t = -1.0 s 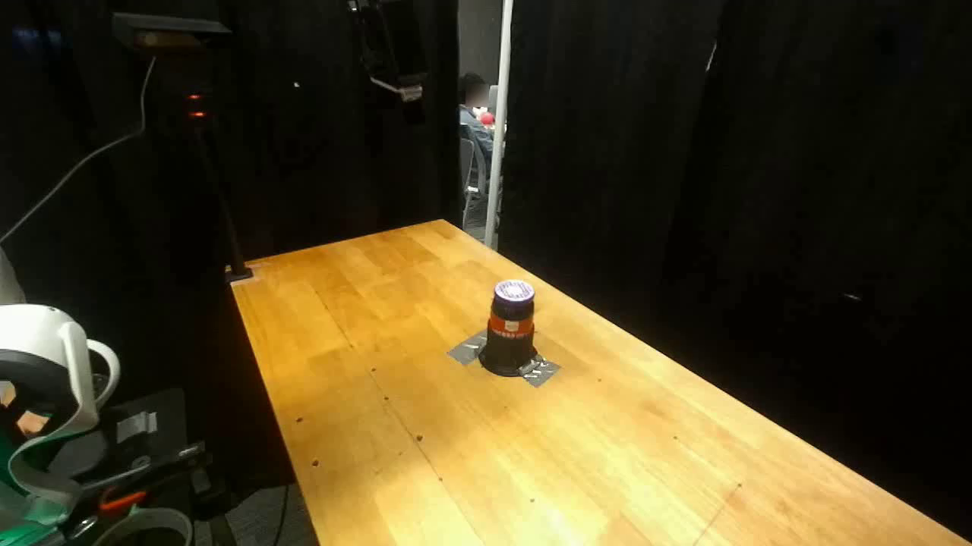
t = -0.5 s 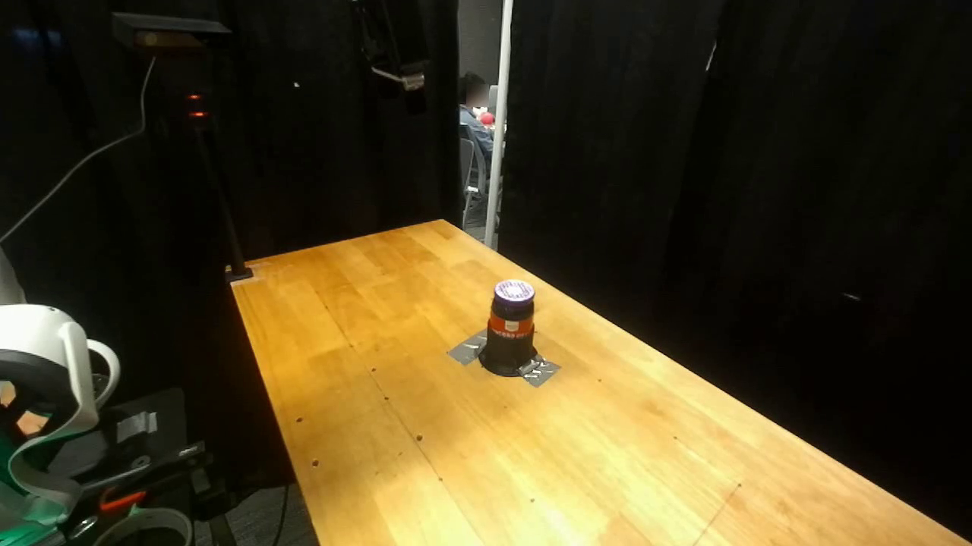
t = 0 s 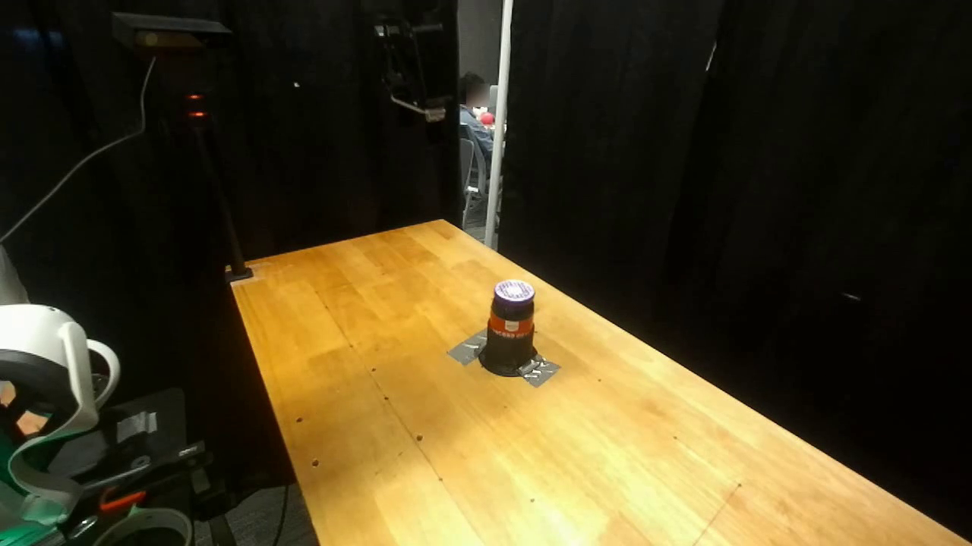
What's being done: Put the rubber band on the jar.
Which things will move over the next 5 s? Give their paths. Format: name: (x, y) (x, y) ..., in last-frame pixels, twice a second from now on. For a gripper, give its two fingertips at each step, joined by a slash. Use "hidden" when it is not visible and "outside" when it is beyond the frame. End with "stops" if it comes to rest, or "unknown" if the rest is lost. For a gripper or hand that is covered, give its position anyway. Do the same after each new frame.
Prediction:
thin rubber band: (419, 108) (497, 194) (525, 241) (535, 264) (541, 284) (536, 297) (525, 302) (518, 306) (512, 309) stops
gripper: (438, 141)/(411, 126) (514, 224)/(483, 203) (539, 267)/(509, 244) (550, 291)/(521, 268) (555, 310)/(526, 285) (550, 324)/(522, 298) (530, 329)/(506, 301) (520, 333)/(498, 302) (511, 337)/(491, 302) (495, 348)/(477, 312) (490, 349)/(481, 330)

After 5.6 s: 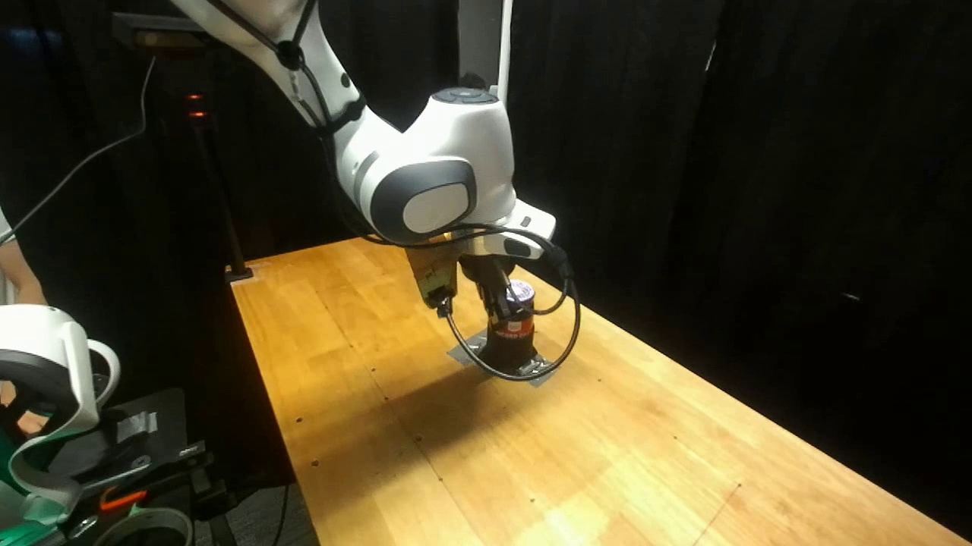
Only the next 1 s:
gripper: (495, 327)/(495, 326) (496, 319)/(495, 319) (494, 301)/(494, 301)

